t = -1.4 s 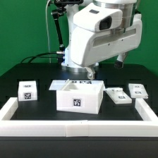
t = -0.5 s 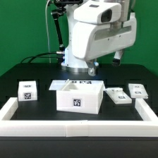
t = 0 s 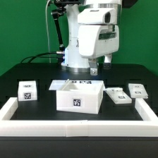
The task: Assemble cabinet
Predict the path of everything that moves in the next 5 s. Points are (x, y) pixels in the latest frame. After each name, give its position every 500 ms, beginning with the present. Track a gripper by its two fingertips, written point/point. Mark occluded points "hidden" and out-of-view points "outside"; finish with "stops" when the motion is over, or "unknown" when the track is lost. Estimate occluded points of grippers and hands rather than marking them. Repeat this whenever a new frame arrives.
white cabinet body: (80, 96) (80, 96) (80, 96) (80, 96) (80, 96) (80, 96) (80, 96) (80, 96) (80, 96) (92, 103) (100, 106)
gripper: (96, 74)/(106, 69) (96, 76)/(102, 70) (93, 78)/(95, 71) (93, 79)/(96, 73) (92, 88)/(95, 80) (92, 95)/(95, 86) (92, 93)/(94, 88) (93, 91)/(93, 90) (93, 91)/(93, 90) (99, 96)/(99, 95) (105, 98)/(105, 97)

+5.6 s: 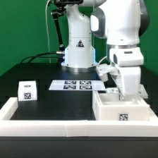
gripper: (122, 100)/(122, 100) (126, 102)/(126, 101) (125, 97)/(122, 91) (125, 80)/(128, 76) (129, 81)/(132, 77) (135, 82)/(134, 76) (137, 85)/(135, 79) (141, 87)/(139, 81) (139, 90)/(138, 84) (137, 88)/(137, 88) (136, 87)/(135, 87)

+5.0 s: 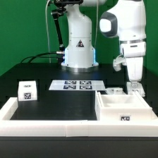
white cabinet door with handle: (136, 89) (124, 81) (123, 81) (123, 84) (123, 84) (123, 85) (123, 86) (124, 87) (126, 91) (128, 95) (129, 100)
gripper: (136, 87)/(135, 87) (124, 79)/(124, 78) (122, 79)/(122, 78) (123, 81)/(122, 80) (122, 82)/(122, 81) (122, 82)/(122, 82) (123, 84)/(123, 83) (123, 85)/(123, 84) (126, 90)/(125, 89) (126, 90)/(126, 90) (128, 97)/(128, 96)

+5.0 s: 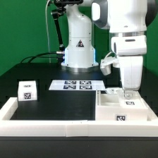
gripper: (128, 97)/(128, 96) (128, 99)/(128, 98) (127, 94)/(126, 91) (124, 82)/(121, 76) (121, 83)/(118, 77) (127, 84)/(114, 78) (127, 84)/(115, 78) (124, 91)/(113, 84) (123, 97)/(112, 89) (121, 95)/(115, 91) (118, 93)/(117, 92)

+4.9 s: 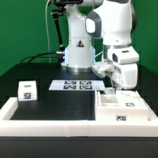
white cabinet door with handle: (117, 95) (115, 91) (108, 81) (106, 81) (103, 83) (101, 86) (103, 85) (104, 85) (105, 86) (105, 87) (104, 87)
gripper: (118, 93)/(117, 92) (115, 89)/(114, 88) (107, 79)/(107, 78) (106, 79)/(106, 78) (103, 80)/(102, 80) (101, 83)/(101, 82) (103, 83)/(103, 82) (104, 83)/(103, 82) (105, 83)/(105, 83) (105, 84)/(105, 84) (104, 85)/(104, 85)

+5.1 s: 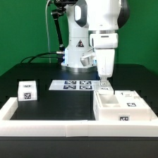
white cabinet door with handle: (104, 87) (104, 87) (103, 86) (104, 89) (105, 90) (105, 92) (107, 96) (109, 99) (109, 101) stops
gripper: (104, 86)/(103, 85) (103, 86)/(103, 85) (102, 85)/(102, 84) (103, 88)/(103, 87) (104, 88)/(104, 88) (104, 89)/(104, 89) (106, 94)/(106, 93) (108, 98)/(107, 98) (107, 99)/(107, 98) (109, 97)/(107, 93) (109, 89)/(108, 83)

